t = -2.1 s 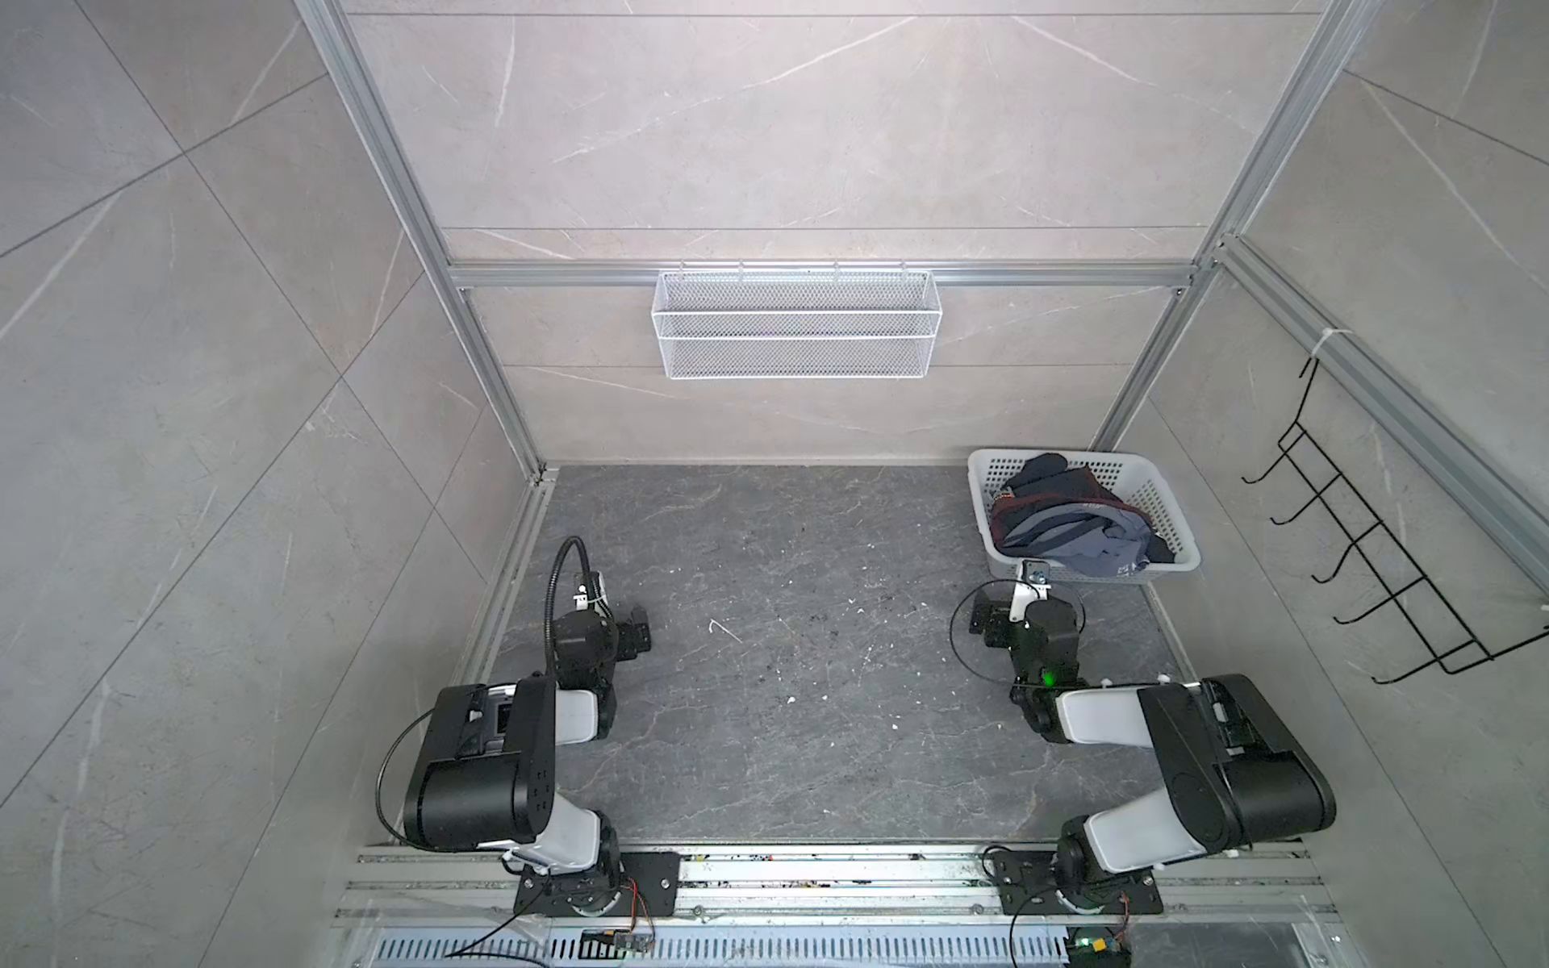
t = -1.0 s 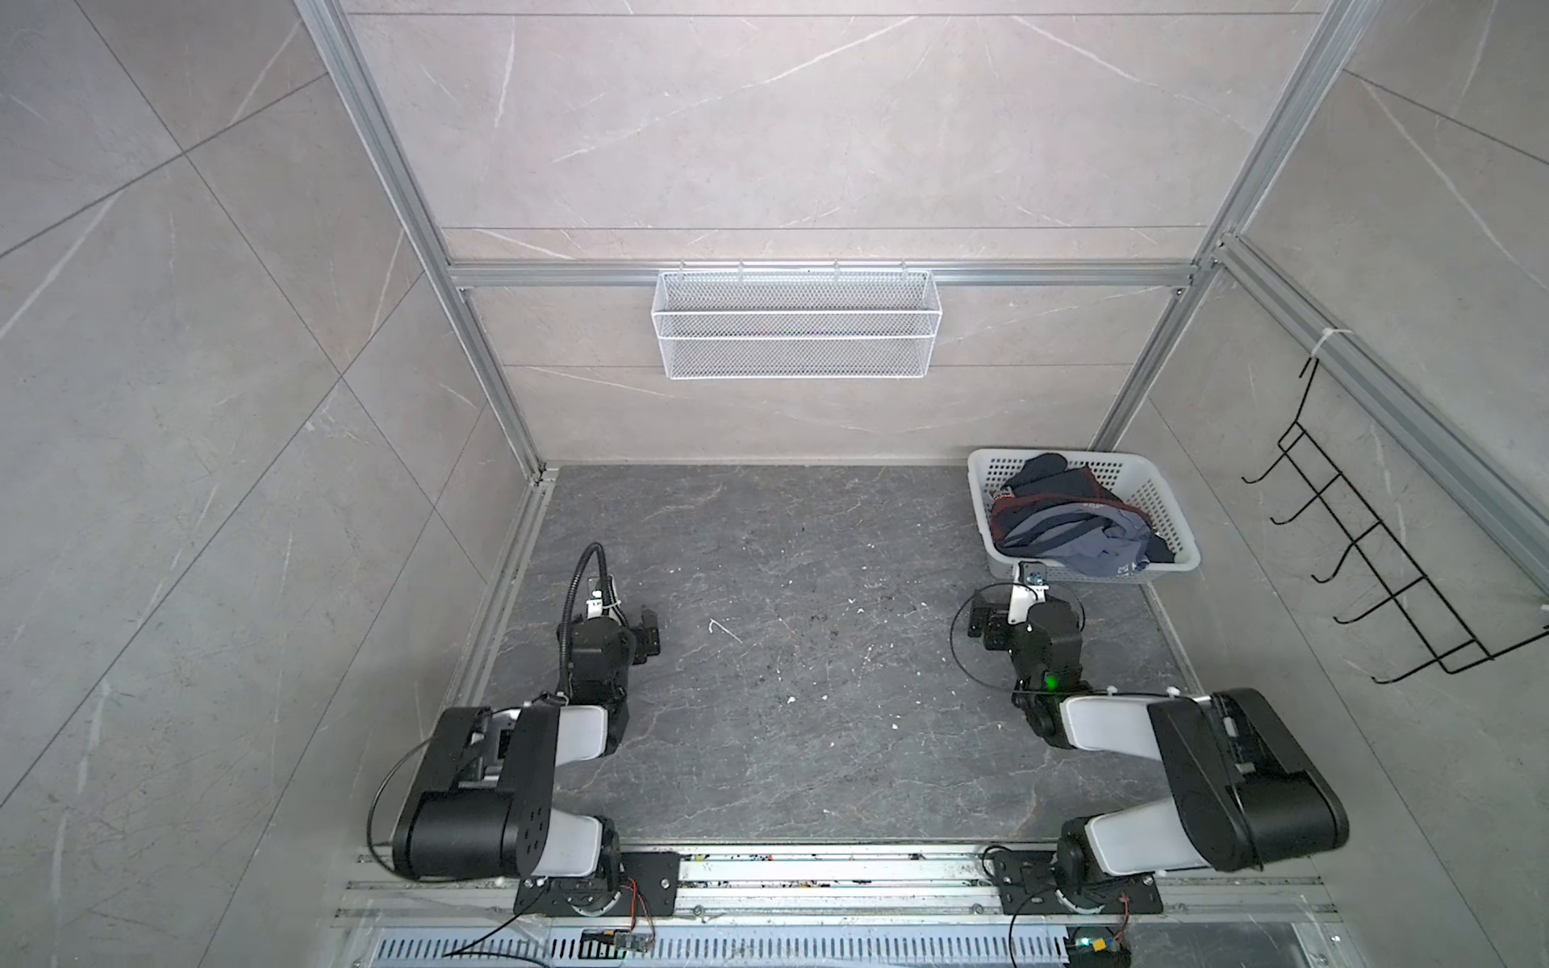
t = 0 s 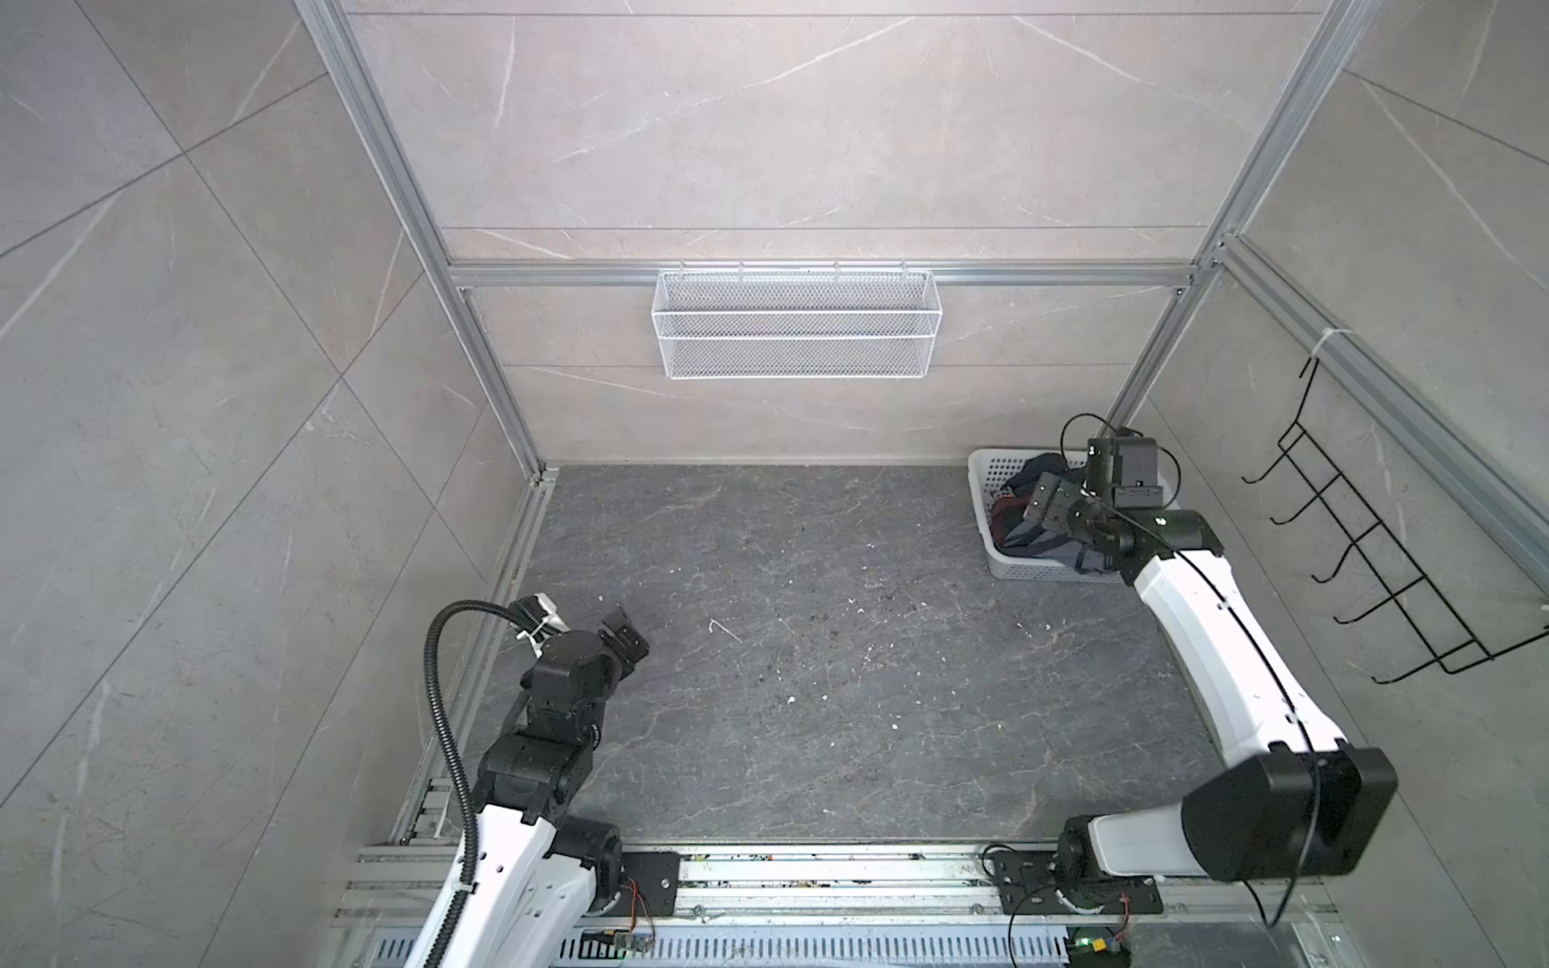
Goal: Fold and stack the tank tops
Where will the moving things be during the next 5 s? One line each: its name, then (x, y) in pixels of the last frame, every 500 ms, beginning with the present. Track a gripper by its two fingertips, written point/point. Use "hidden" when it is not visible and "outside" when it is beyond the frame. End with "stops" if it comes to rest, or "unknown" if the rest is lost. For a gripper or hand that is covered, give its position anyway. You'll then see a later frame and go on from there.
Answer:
navy tank top with red trim: (1060, 501) (1060, 501) (1060, 501) (1060, 501) (1058, 491) (1072, 455) (1091, 414) (1067, 363) (898, 431) (811, 607) (811, 607)
blue-grey tank top with lettering: (1077, 535) (1077, 535) (1077, 535) (1077, 535) (1072, 537) (1070, 554) (1062, 588) stops
robot's left gripper: (570, 654)/(624, 613) (590, 658)/(644, 620) (593, 659)/(647, 622) (592, 660)/(647, 622) (593, 660)/(647, 623) (595, 666)/(648, 627) (603, 668)/(655, 630) (605, 670)/(657, 632) (604, 670)/(655, 631) (603, 668)/(654, 633) (772, 624)/(825, 615)
robot's right gripper: (1039, 496)/(1102, 520) (1001, 489)/(1049, 503) (981, 486)/(1022, 498) (1001, 495)/(1021, 502) (1048, 436)/(1049, 437) (1120, 333)/(1121, 333) (1177, 233)/(1178, 234) (1139, 153)/(1140, 154) (862, 247)/(863, 247) (771, 531)/(818, 523) (928, 586)/(977, 599)

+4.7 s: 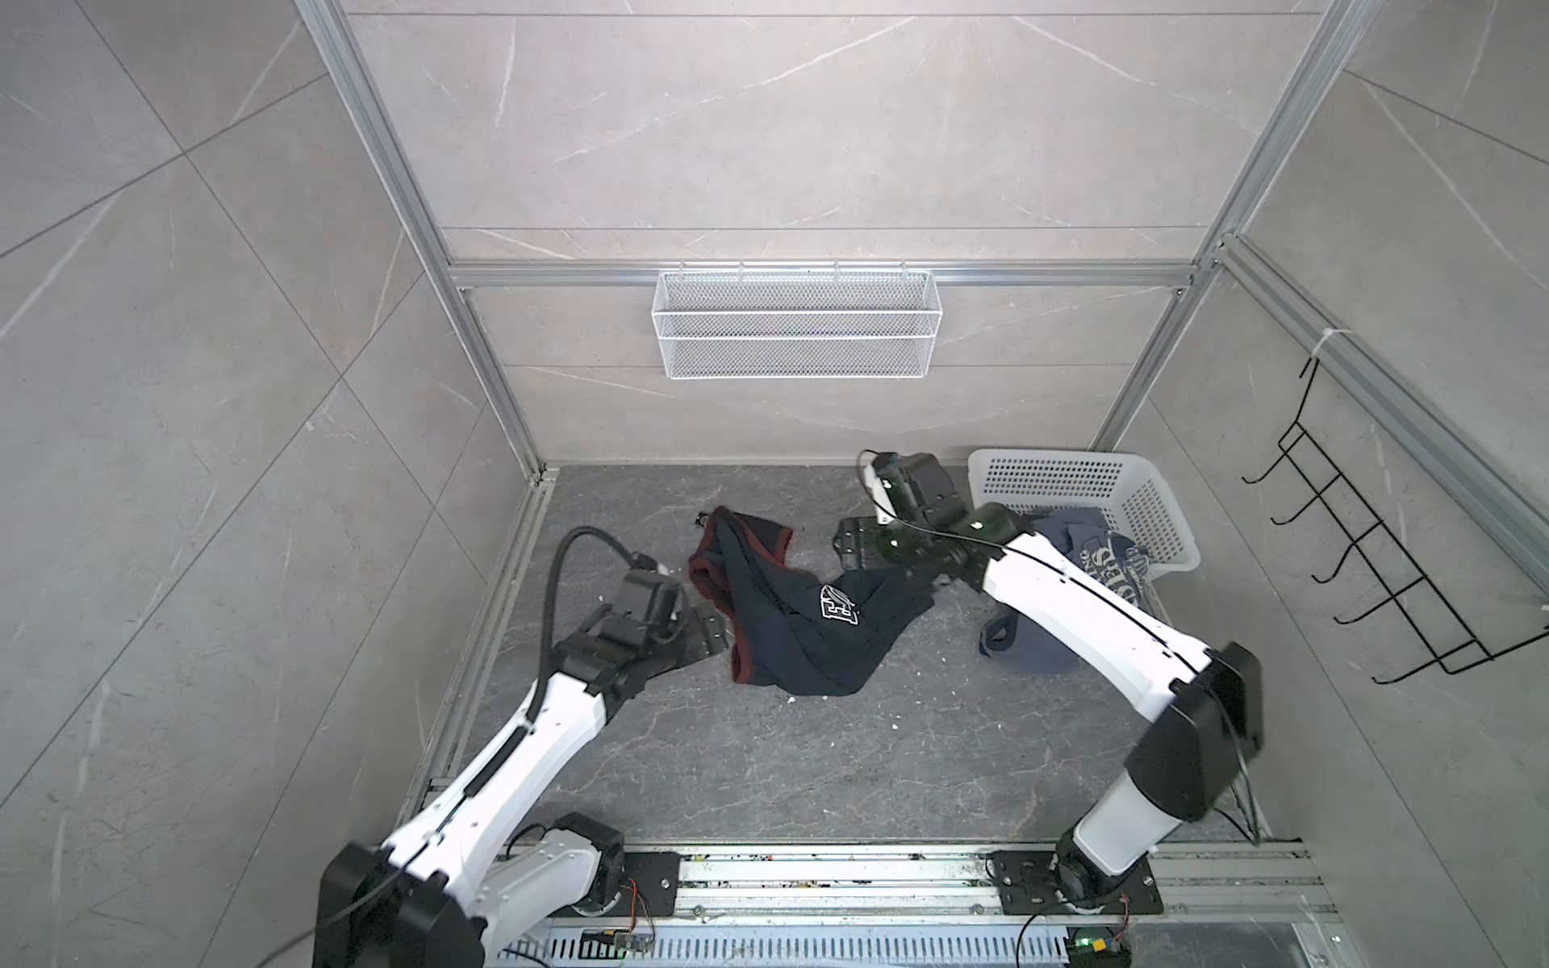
navy tank top with red trim: (811, 607) (811, 607) (756, 600) (691, 623) (673, 641) (677, 638) (730, 561) (790, 587) (791, 610) stops
robot's left gripper: (675, 647)/(726, 625) (810, 624)/(850, 617) (739, 558)/(740, 557) (641, 620)/(643, 619) (635, 621)/(636, 620) (626, 620)/(628, 619) (553, 446)/(555, 445) (683, 622)/(685, 621) (701, 567)/(709, 562) (687, 567)/(726, 549) (707, 591)/(734, 580)
robot's right gripper: (838, 544)/(887, 542) (939, 613)/(988, 627) (922, 621)/(970, 634) (848, 602)/(889, 610) (780, 608)/(807, 612) (789, 605)/(790, 605) (991, 402)/(992, 402) (958, 603)/(959, 603) (974, 579)/(976, 579) stops

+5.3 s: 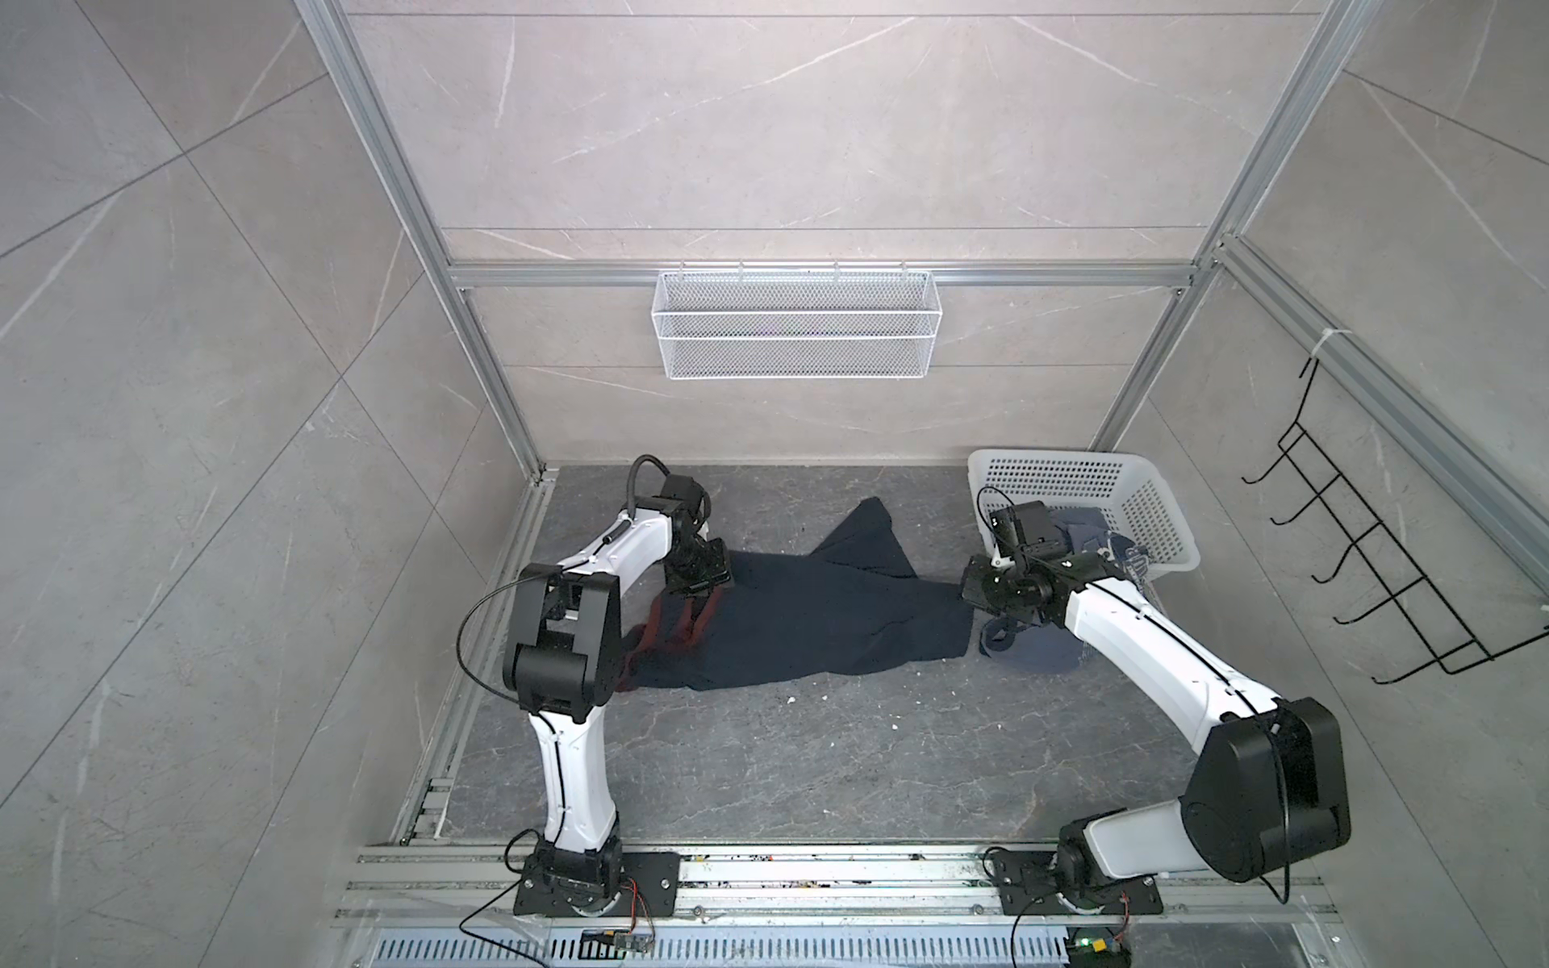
navy tank top with red trim: (796, 610) (796, 610) (798, 609) (799, 607) (799, 607) (801, 607) (801, 607) (815, 573) (837, 546) (843, 552) (788, 568)
robot's left gripper: (711, 593)/(735, 584) (729, 586)/(733, 584) (718, 559)/(727, 555) (716, 593)/(729, 588) (719, 591)/(734, 585) (723, 595)/(738, 589) (733, 593)/(735, 592) (719, 532)/(720, 531) (700, 441)/(701, 440) (663, 455)/(664, 455) (555, 452)/(556, 452)
robot's right gripper: (972, 590)/(973, 591) (975, 585)/(976, 586) (984, 582)/(985, 582) (986, 580)/(987, 581) (987, 582)/(988, 583) (991, 581)/(992, 582) (991, 581)/(992, 582) (1022, 550)/(1023, 550) (1136, 448)/(1138, 449) (1100, 465)/(1101, 465) (1151, 433)/(1151, 433)

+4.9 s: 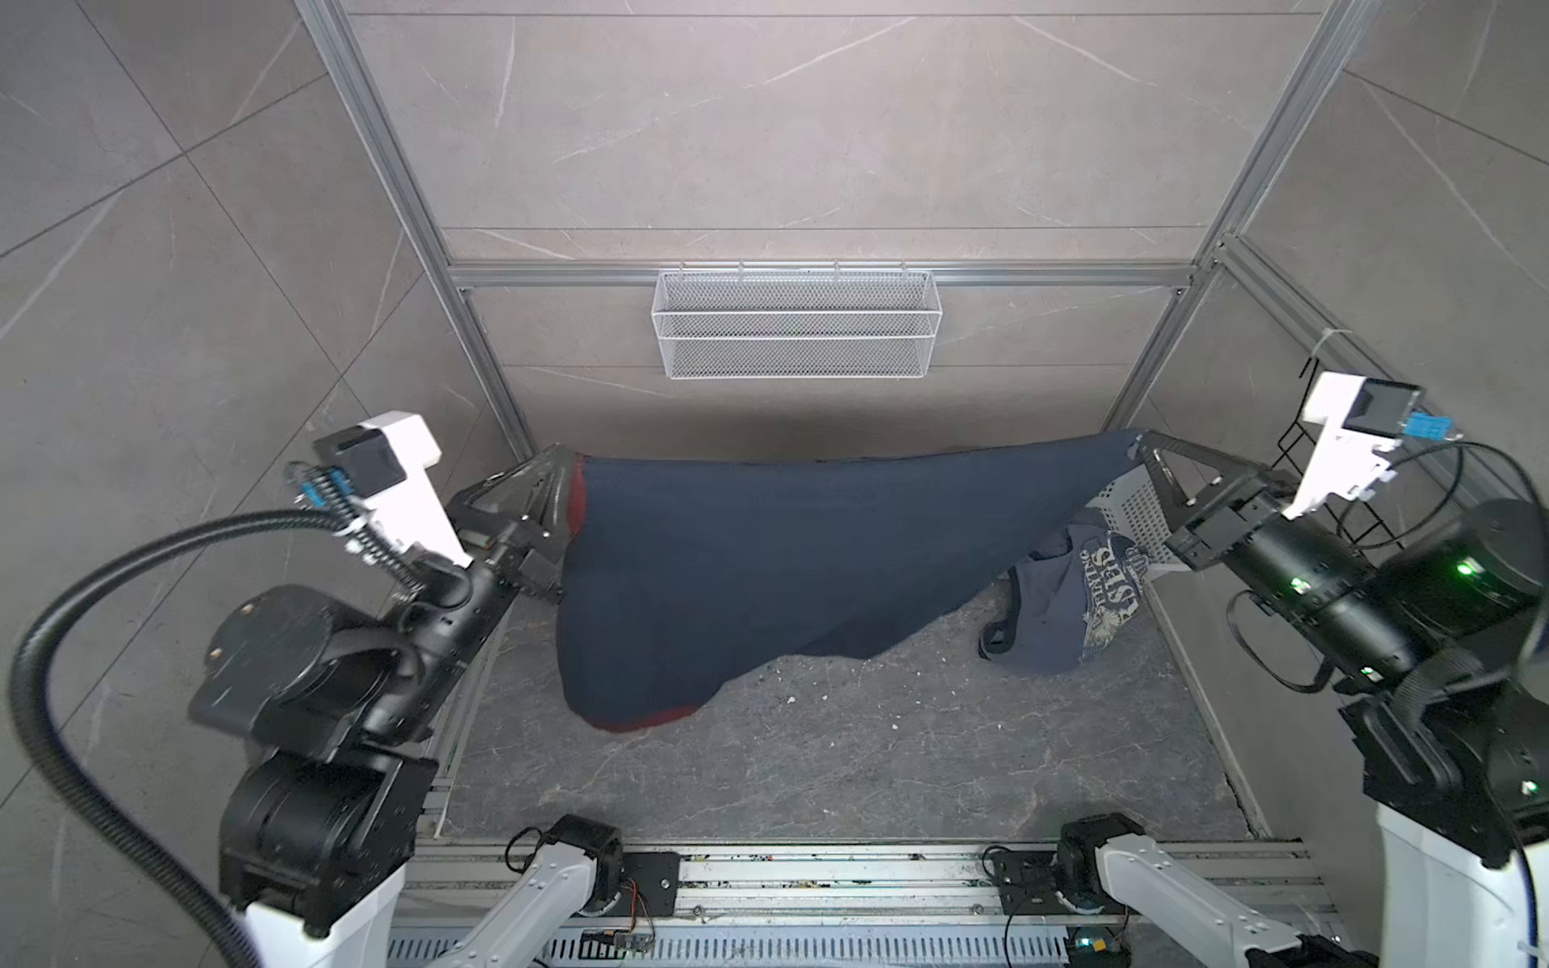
navy tank top with red trim: (787, 554) (798, 656) (796, 687) (791, 682) stops
robot's left gripper: (574, 447)/(575, 448) (605, 437)/(607, 437) (710, 533)/(711, 533) (716, 528)/(717, 528) (674, 535)/(715, 517) (603, 592)/(632, 565) (621, 591)/(646, 566) (590, 583)/(614, 556) (570, 572)/(594, 550) (581, 591)/(599, 576) (594, 589)/(595, 588)
robot's right gripper: (1139, 434)/(1140, 434) (1071, 443)/(1072, 443) (944, 527)/(945, 527) (947, 493)/(948, 494) (940, 483)/(984, 501) (906, 590)/(952, 601) (896, 612)/(941, 623) (909, 642)/(955, 656) stops

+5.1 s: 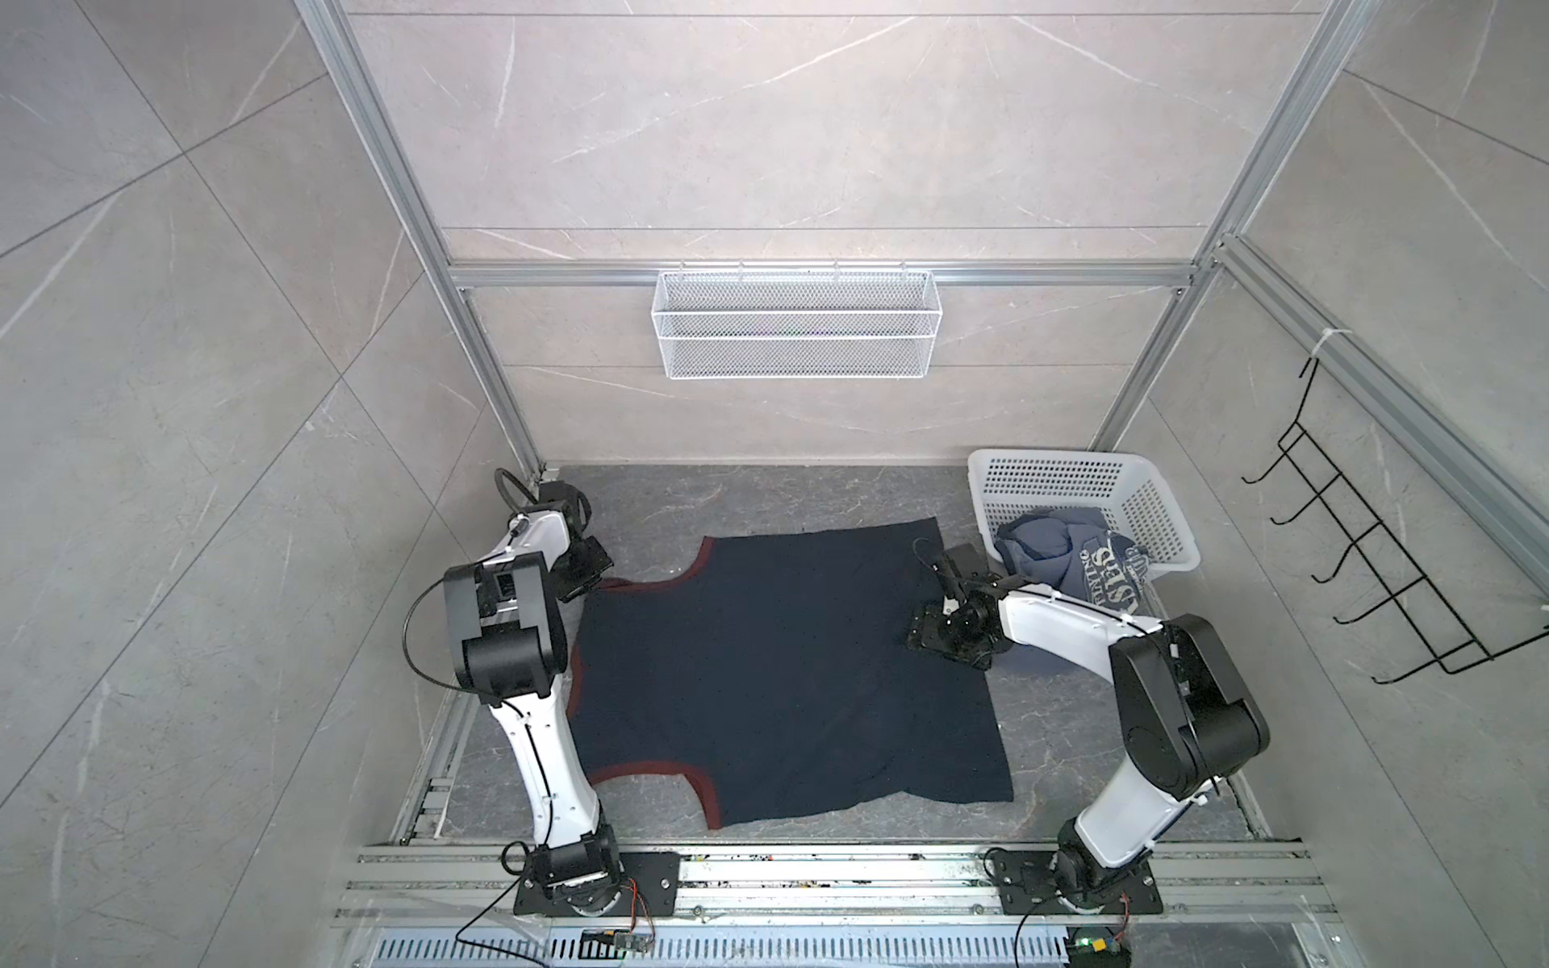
robot's left gripper: (592, 588)/(593, 587) (557, 558)/(571, 551) (564, 576)/(600, 555) (709, 545)/(730, 537) (721, 545)/(738, 539) (736, 524)/(753, 517) (714, 530)/(741, 519) (710, 552)/(738, 541) (720, 548)/(746, 538) (738, 529)/(767, 515) (713, 554)/(753, 532)

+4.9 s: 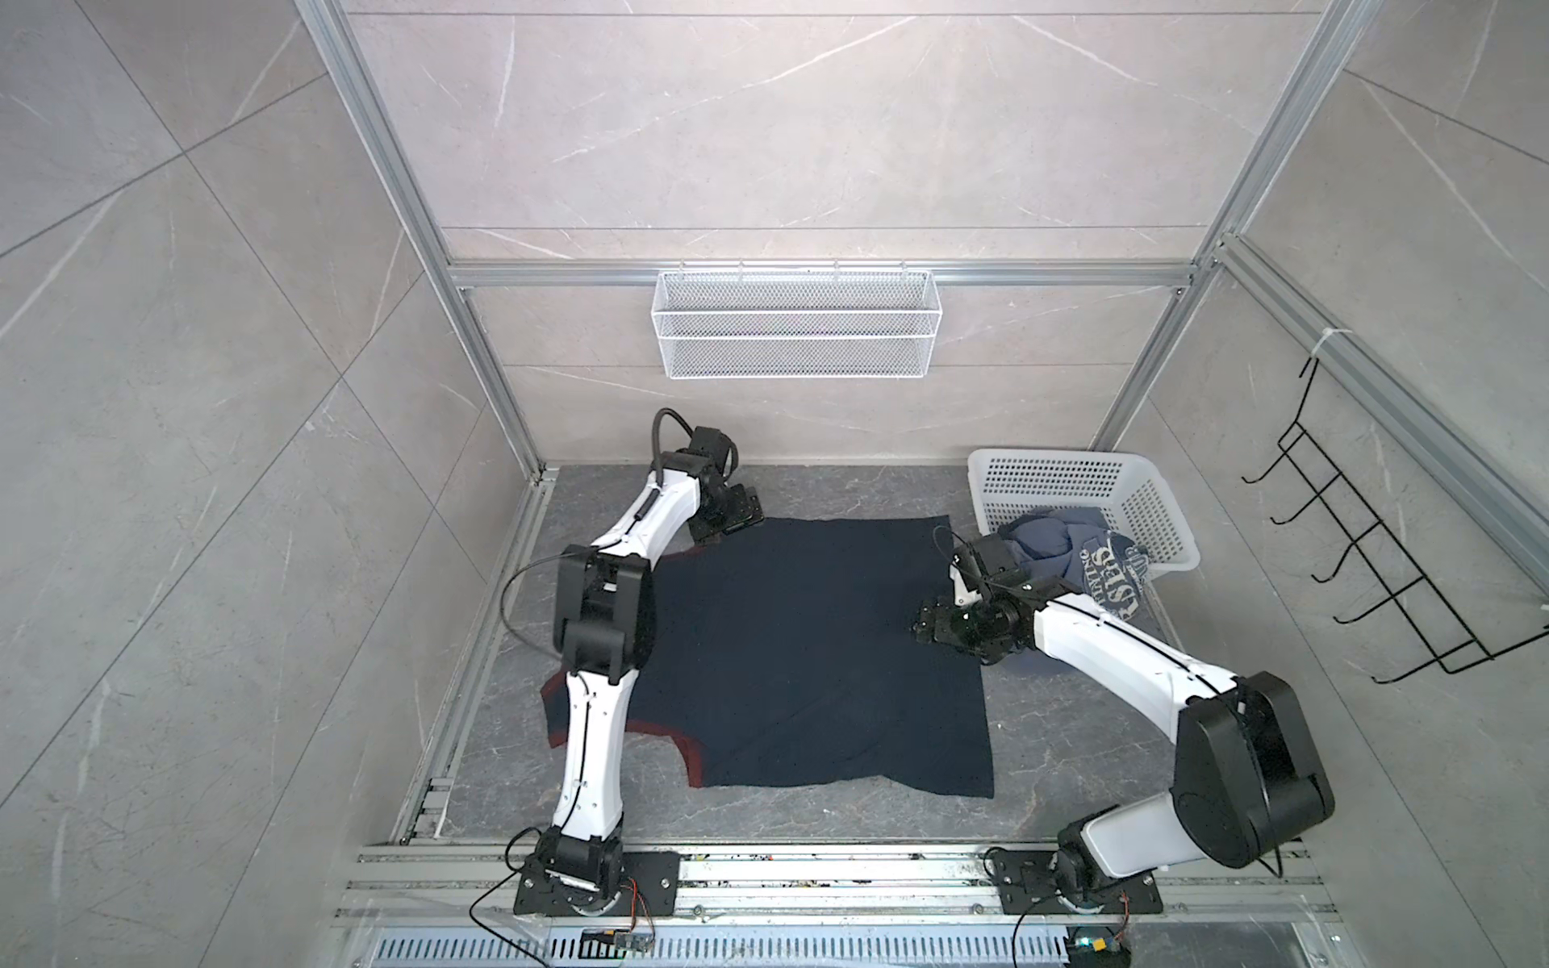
robot's left gripper: (723, 541)/(762, 522) (723, 668)/(769, 648) (721, 760)/(771, 740) (708, 779)/(757, 757) (706, 779)/(755, 757) (706, 665)/(755, 646) (711, 543)/(744, 526) (730, 515)/(756, 504) (725, 520)/(751, 512) (724, 522)/(745, 516) (721, 522)/(725, 521)
robot's right gripper: (912, 631)/(960, 643) (918, 733)/(969, 748) (917, 766)/(968, 790) (928, 770)/(980, 794) (951, 769)/(1007, 794) (945, 684)/(1004, 702) (917, 591)/(966, 609) (898, 543)/(942, 556) (895, 516)/(937, 527) stops

